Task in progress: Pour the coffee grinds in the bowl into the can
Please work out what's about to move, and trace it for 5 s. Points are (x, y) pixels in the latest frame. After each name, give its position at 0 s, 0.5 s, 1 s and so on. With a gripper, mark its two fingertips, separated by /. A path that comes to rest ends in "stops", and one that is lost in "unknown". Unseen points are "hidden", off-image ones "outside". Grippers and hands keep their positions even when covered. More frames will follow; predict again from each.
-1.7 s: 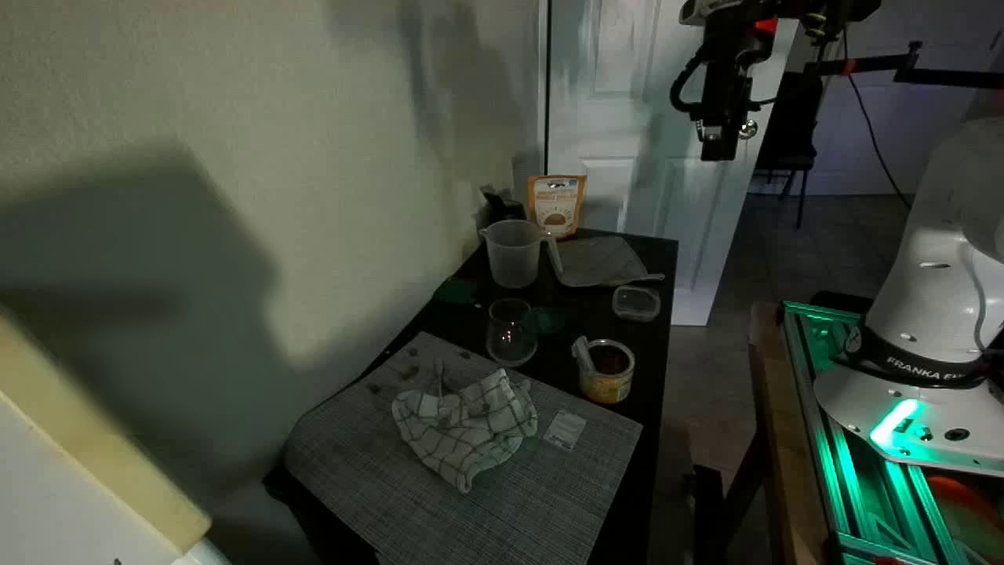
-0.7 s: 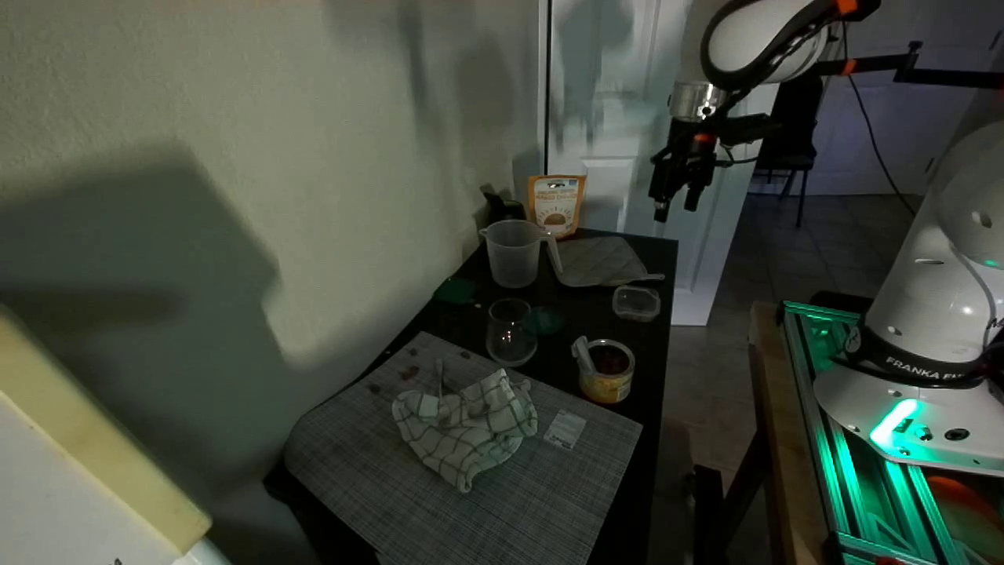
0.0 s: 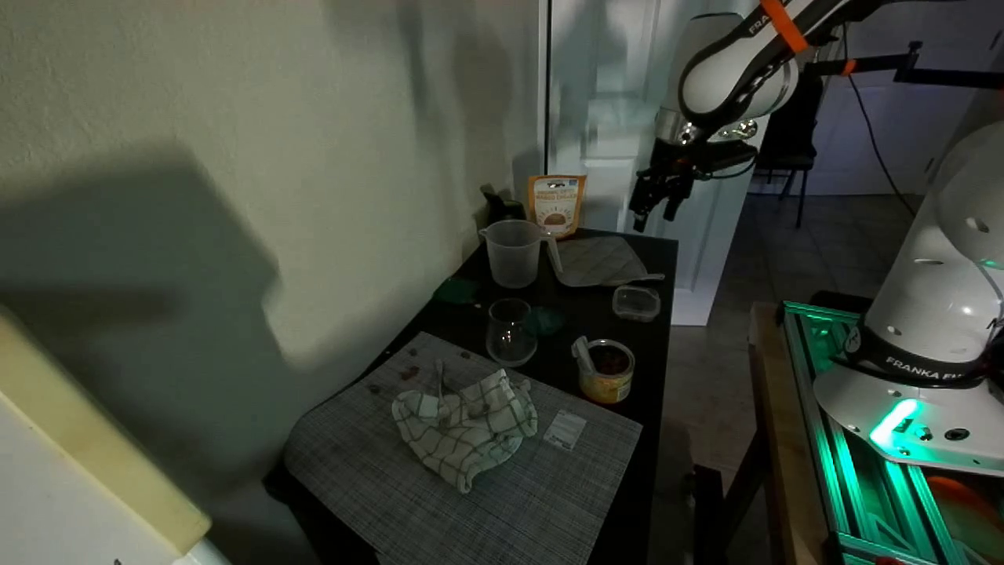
clear plastic bowl: (635, 303) (635, 303) (635, 303) (635, 303) (635, 303) (628, 304) (623, 297) (620, 287) (617, 278) (611, 279) (604, 281)
gripper: (668, 220)/(641, 231) (642, 252)/(618, 261) (658, 278)/(634, 289) (665, 292)/(644, 302) (655, 298)/(646, 302) (645, 299)/(642, 301) (627, 295)/(626, 298) (616, 275)/(616, 278) (617, 263)/(617, 267) (610, 263)/(611, 267) (604, 262)/(605, 266)

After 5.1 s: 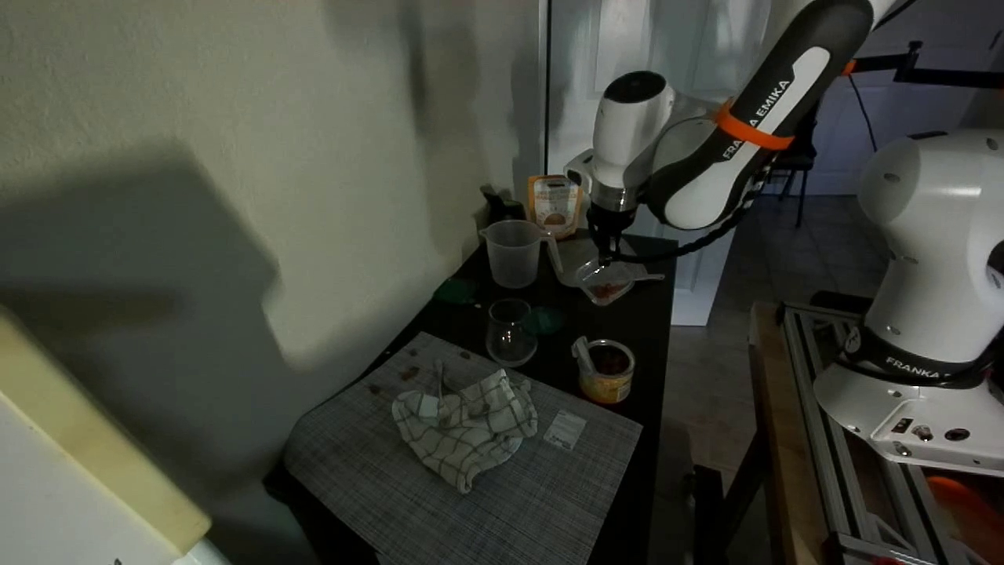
clear plastic bowl: (604, 281) (608, 285) (627, 278) (642, 272) (636, 272) (631, 272) hidden hidden hidden hidden hidden
gripper: (604, 262)/(604, 266) (608, 261)/(609, 265) (626, 249)/(627, 254) (641, 240)/(642, 246) (633, 235)/(634, 241) (618, 240)/(620, 246) (613, 243)/(616, 248) (605, 239)/(608, 244) stops

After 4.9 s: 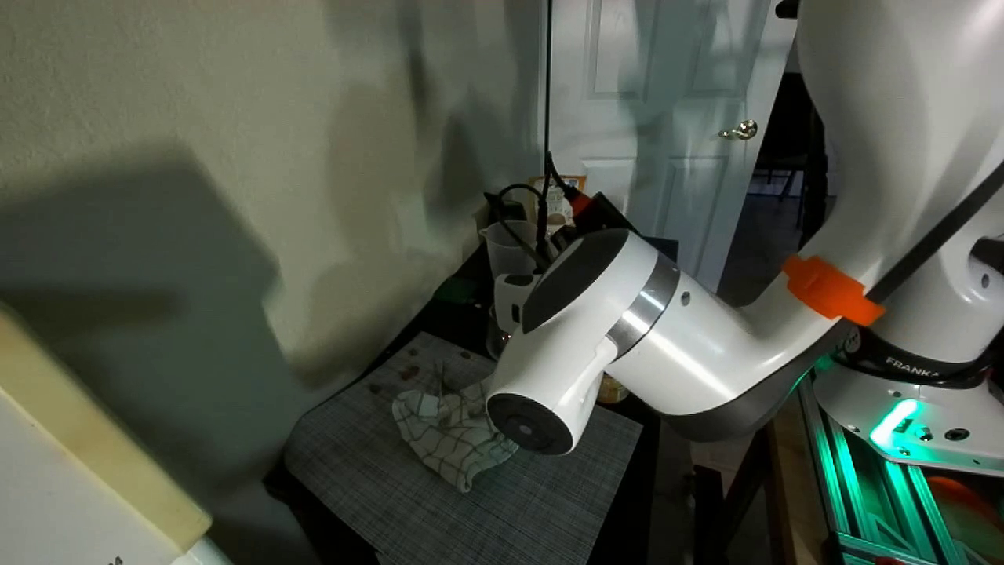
clear plastic bowl: hidden hidden hidden hidden (612, 270) (610, 267) (607, 263) (616, 258) (631, 250) (617, 239) (616, 238)
gripper: (597, 238)/(601, 243) (597, 242)/(601, 247) (591, 244)/(595, 248) (600, 248)/(605, 253) (590, 243)/(596, 246) (579, 249)/(584, 253) (581, 232)/(586, 236) (615, 215)/(617, 220) (634, 219)/(635, 224) (611, 208)/(611, 212) (618, 214)/(618, 218)

